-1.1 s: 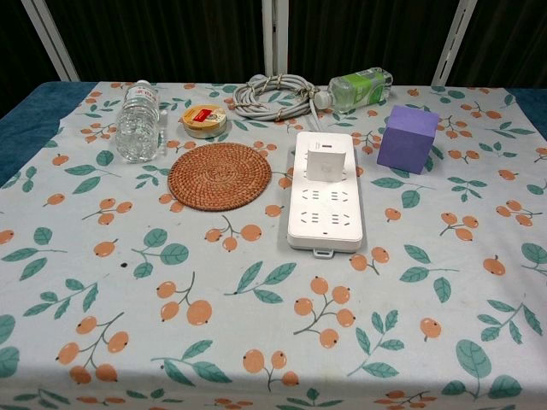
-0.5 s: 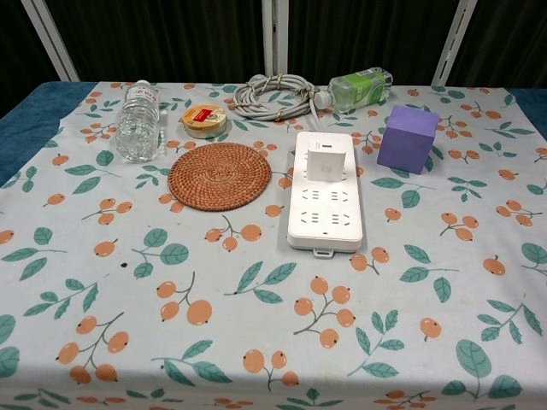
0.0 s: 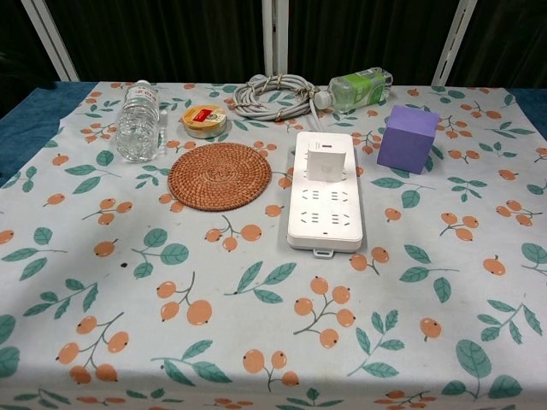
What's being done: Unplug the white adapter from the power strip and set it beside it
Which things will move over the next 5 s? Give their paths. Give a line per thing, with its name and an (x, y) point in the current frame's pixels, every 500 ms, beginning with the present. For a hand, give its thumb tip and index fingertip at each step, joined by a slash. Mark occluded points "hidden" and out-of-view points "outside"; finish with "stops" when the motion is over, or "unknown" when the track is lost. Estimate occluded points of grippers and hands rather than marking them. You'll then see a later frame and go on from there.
white adapter: (326, 161) (326, 161) (326, 161) (326, 161) (326, 161) (325, 161) (326, 161) (332, 159) (337, 157) (339, 156) (341, 153)
left robot hand: (2, 175)/(53, 86) (184, 211)/(254, 149) (260, 257)/(328, 210) (290, 268)/(352, 228) (281, 269)/(342, 228) (282, 269)/(341, 227) (282, 268)/(341, 226) (283, 266)/(342, 224) (281, 261)/(338, 219) (282, 261)/(338, 218) (281, 258)/(336, 215)
right robot hand: outside (402, 124)/(366, 71) (349, 148)/(324, 108) (333, 173)/(317, 137) (329, 176)/(320, 140) (326, 177)/(321, 142) (324, 177)/(322, 141) (330, 173)/(330, 138) (335, 170)/(336, 136) (339, 164)/(342, 134) (346, 154)/(350, 133)

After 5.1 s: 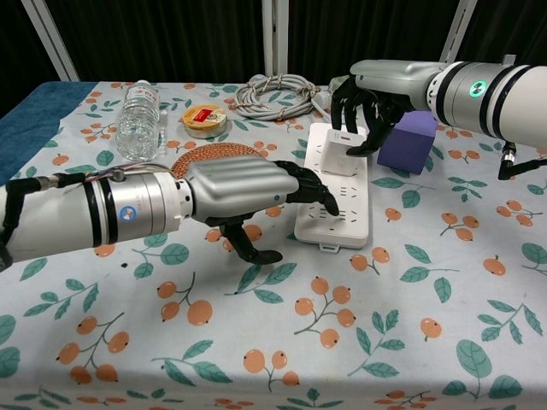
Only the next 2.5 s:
white adapter: (342, 153) (325, 155) (345, 135) (428, 163) (407, 184) (397, 183)
left robot hand: (281, 257)/(336, 214) (282, 258)/(338, 216) (279, 256)/(336, 214) (230, 195)/(283, 138) (132, 143)/(170, 80) outside
right robot hand: (347, 152)/(352, 132) (326, 150)/(332, 135) (345, 130)/(352, 113) (431, 157)/(435, 139) (454, 150)/(433, 120) outside

